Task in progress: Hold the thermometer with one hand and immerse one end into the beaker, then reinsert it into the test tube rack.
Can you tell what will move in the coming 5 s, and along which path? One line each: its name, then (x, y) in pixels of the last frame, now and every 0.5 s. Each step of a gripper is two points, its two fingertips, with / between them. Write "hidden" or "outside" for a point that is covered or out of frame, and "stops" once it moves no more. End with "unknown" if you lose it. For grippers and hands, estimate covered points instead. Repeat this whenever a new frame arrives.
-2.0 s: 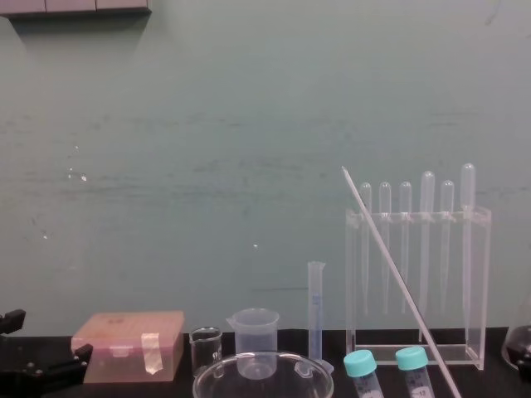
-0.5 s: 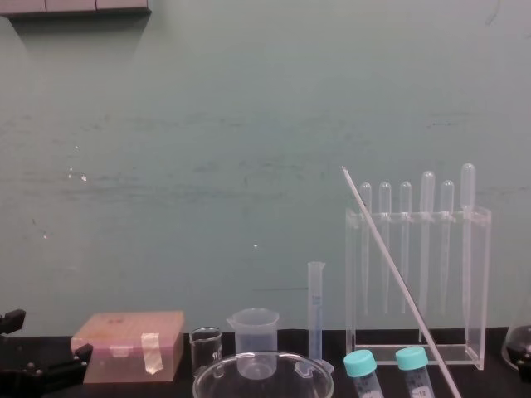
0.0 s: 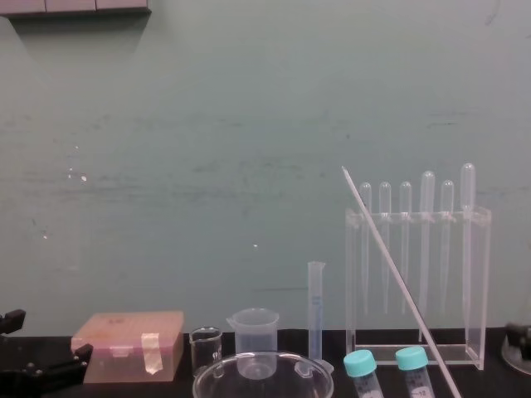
glass thermometer with red bulb: (412, 306) (412, 306) (412, 306) (412, 306) (412, 306) (412, 306) (412, 306) (423, 266) (440, 199) (458, 133) (402, 66)
right black gripper: (525, 346)/(509, 333) (456, 250)/(501, 241) (373, 247)/(420, 236) (358, 248)/(403, 235) (343, 249)/(387, 234) (343, 247)/(377, 235) (355, 244)/(370, 238) (378, 194)/(385, 191) (408, 113)/(415, 111) (438, 32)/(445, 32) outside

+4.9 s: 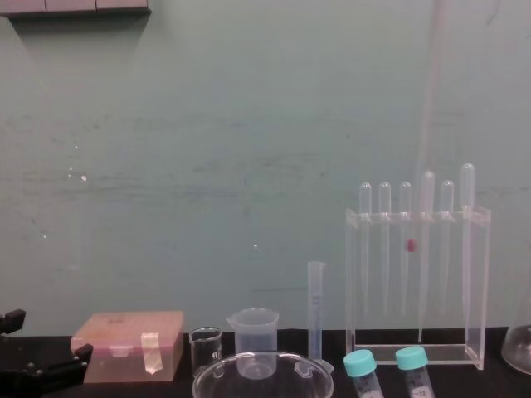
glass thermometer with red bulb: (434, 50) (272, 129) (247, 250) (250, 274) (251, 285) stops
right black gripper: outside (253, 0)/(262, 0) (216, 148)/(223, 148) (216, 179)/(223, 177) (216, 192)/(224, 190) (218, 195)/(225, 192) stops

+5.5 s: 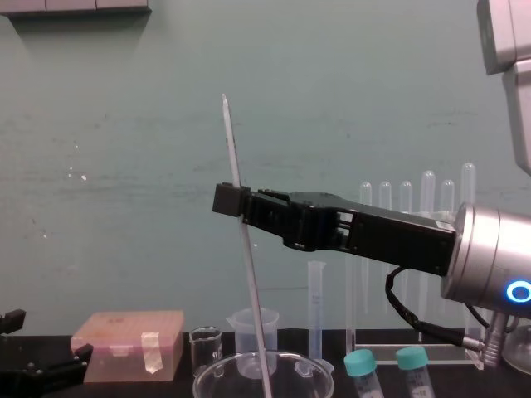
glass thermometer with red bulb: (253, 288) (254, 288) (255, 289) (255, 290) (255, 291) (254, 289) (284, 217) (363, 50) (467, 128) (486, 194) (471, 233)
right black gripper: (217, 198)/(225, 196) (218, 199)/(226, 196) (219, 199)/(227, 196) (220, 200)/(227, 198) (219, 202)/(227, 199) (219, 198)/(226, 196) (217, 192)/(225, 190) outside (468, 36)/(475, 36) (461, 79)/(468, 80) (444, 131)/(450, 131)

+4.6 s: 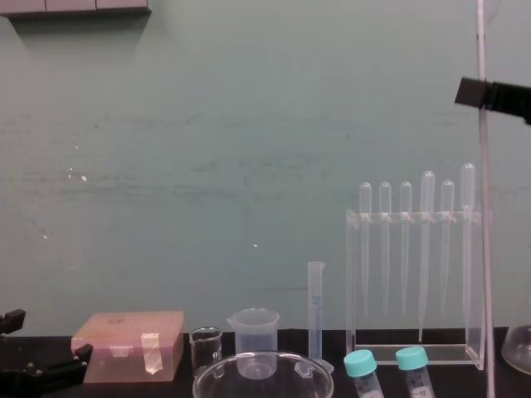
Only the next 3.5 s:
glass thermometer with red bulb: (485, 203) (468, 240) (454, 273) (455, 288) (451, 289) (431, 301) (423, 305) (423, 305)
right black gripper: (460, 90)/(466, 90) (440, 142)/(446, 141) (423, 188)/(430, 186) (419, 210)/(425, 209) (417, 209)/(427, 207) (409, 207)/(438, 203) (498, 235)/(529, 231) outside

